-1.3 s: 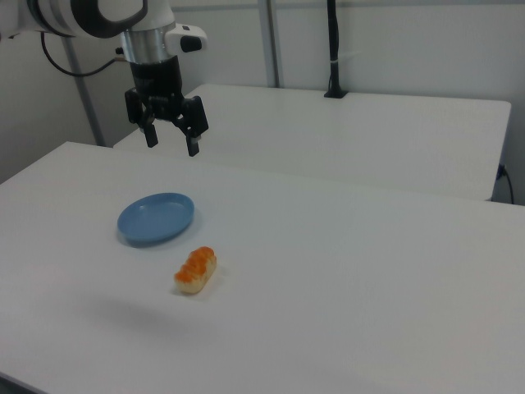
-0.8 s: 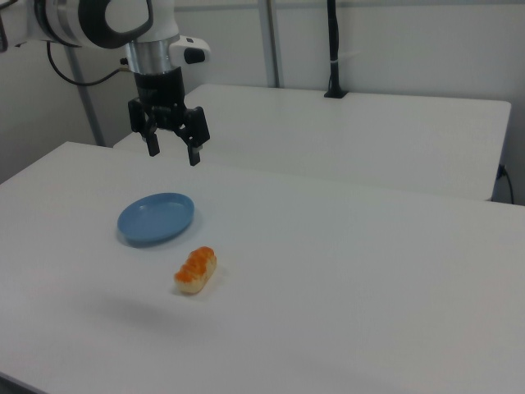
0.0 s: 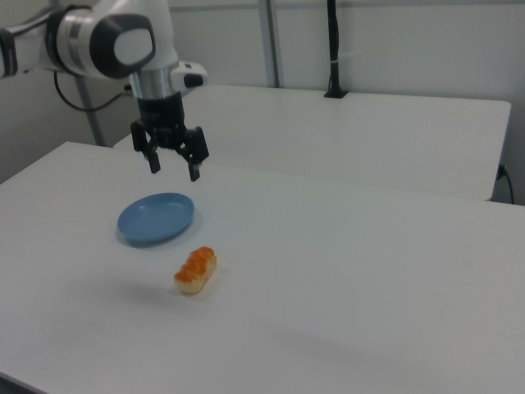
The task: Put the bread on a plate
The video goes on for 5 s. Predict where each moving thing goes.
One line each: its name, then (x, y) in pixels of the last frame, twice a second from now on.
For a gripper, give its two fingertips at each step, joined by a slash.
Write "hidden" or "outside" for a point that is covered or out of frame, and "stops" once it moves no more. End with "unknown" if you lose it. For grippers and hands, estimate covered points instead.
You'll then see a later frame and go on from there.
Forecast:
orange-topped bread roll: (195, 270) (195, 270) (195, 270) (196, 270) (198, 267) (197, 253) (196, 238) (192, 225) (177, 219) (161, 213) (153, 210)
gripper: (197, 179)/(161, 172) (193, 221)/(159, 215) (201, 250)/(167, 244) (210, 262)/(178, 258) (215, 266)/(187, 264) (211, 268)/(194, 267) (210, 258)/(193, 257) (206, 212)/(190, 212) (178, 203)/(165, 202) (166, 206)/(153, 204) (170, 190)/(145, 187)

